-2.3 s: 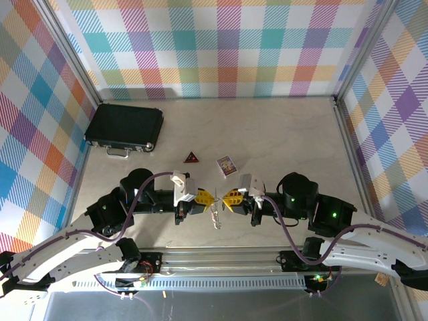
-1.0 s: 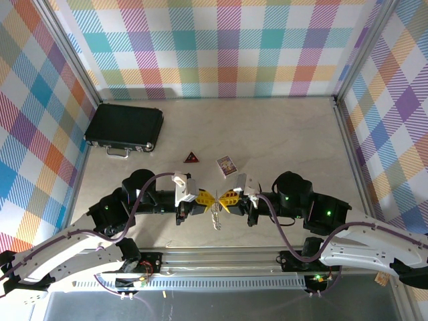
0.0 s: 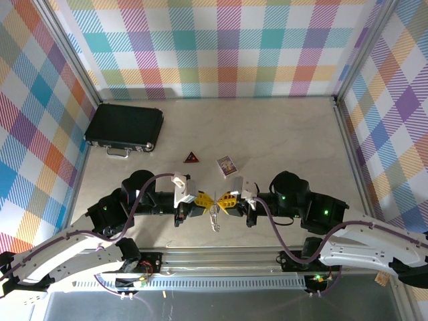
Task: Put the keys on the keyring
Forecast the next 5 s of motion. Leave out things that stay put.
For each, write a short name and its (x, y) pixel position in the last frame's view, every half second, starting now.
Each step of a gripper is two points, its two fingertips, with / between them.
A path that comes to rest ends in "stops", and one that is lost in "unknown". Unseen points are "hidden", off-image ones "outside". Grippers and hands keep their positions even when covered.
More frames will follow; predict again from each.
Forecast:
robot's right gripper: (219, 204)/(219, 203) (220, 203)/(220, 202) (222, 204)/(222, 203) (224, 207)/(224, 206) (224, 208)/(224, 206) (229, 207)/(232, 193) (222, 205)/(224, 194) (216, 205)/(217, 198) (216, 205)/(216, 203) (217, 205)/(217, 205) (220, 202)/(220, 201)

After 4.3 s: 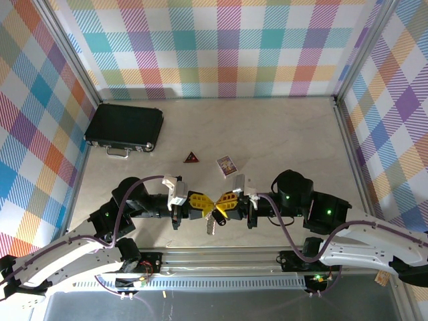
metal key holder with rings: (211, 219) (213, 218) (214, 216) (215, 214) stops
black-headed key: (218, 215) (218, 216) (218, 216) (218, 216) (219, 215) (221, 214) (221, 212) (221, 209) (221, 207) (220, 210) (220, 211)
robot's right gripper: (217, 206)/(217, 204) (218, 204)/(219, 203) (219, 204)/(219, 203) (219, 206)/(219, 206) (217, 208)/(218, 198) (220, 203)/(222, 191) (218, 202)/(218, 201) (220, 205)/(220, 204) (221, 214)/(222, 201) (225, 209)/(226, 194) (219, 203)/(220, 200)

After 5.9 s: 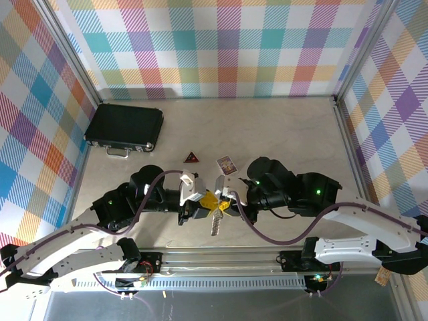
black-headed key: (221, 211) (221, 210) (222, 208) (223, 206) (223, 206) (223, 207) (224, 207) (224, 207) (225, 204) stops
robot's left gripper: (217, 202)/(217, 206) (218, 206)/(218, 206) (219, 203)/(219, 203) (221, 203)/(221, 203) (221, 203)/(221, 203) (218, 199)/(218, 202) (219, 200)/(219, 206) (221, 204)/(221, 205) (222, 203)/(222, 203) stops
robot's right gripper: (221, 207)/(221, 206) (221, 208)/(221, 207) (225, 210)/(226, 201) (223, 210)/(224, 200) (224, 205)/(224, 205) (222, 205)/(223, 204) (225, 208)/(225, 207) (224, 208)/(224, 207) (223, 209)/(223, 202) (229, 206)/(229, 201) (225, 206)/(225, 202)

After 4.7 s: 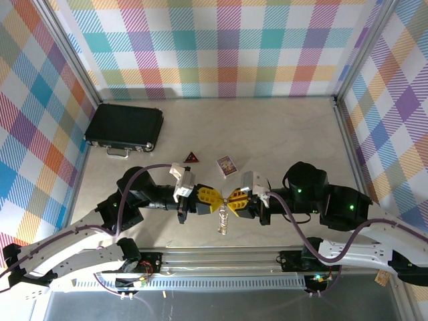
metal key holder with rings: (223, 214) (219, 213) (219, 212) (222, 212) (225, 215) (223, 214) (221, 207) (222, 204) (221, 204) (222, 204) (226, 205)
robot's left gripper: (223, 201)/(223, 201) (223, 202)/(223, 202) (221, 199)/(221, 208) (221, 199)/(221, 206) (223, 205)/(223, 205) (224, 202)/(224, 202) (225, 201)/(225, 201) (224, 196)/(224, 201) (224, 189)/(225, 193) (226, 190)/(226, 190) (228, 190)/(228, 190)
robot's right gripper: (228, 205)/(228, 201) (225, 204)/(225, 204) (226, 206)/(226, 205) (226, 209)/(226, 208) (227, 209)/(227, 208) (227, 210)/(229, 198) (225, 204)/(226, 199) (225, 200)/(225, 199) (224, 194)/(224, 194) (226, 193)/(226, 192) (229, 193)/(230, 189)

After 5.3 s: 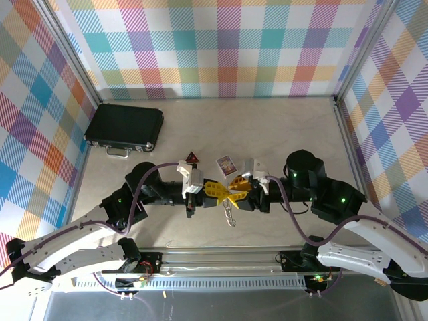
robot's right gripper: (228, 197)/(229, 188) (229, 194)/(229, 193) (229, 191)/(229, 190) (229, 194)/(229, 194) (228, 198)/(229, 192) (228, 199)/(229, 193) (229, 199)/(230, 194) (229, 198)/(229, 197) (225, 200)/(225, 200) (228, 201)/(228, 200) (229, 200)/(229, 200)

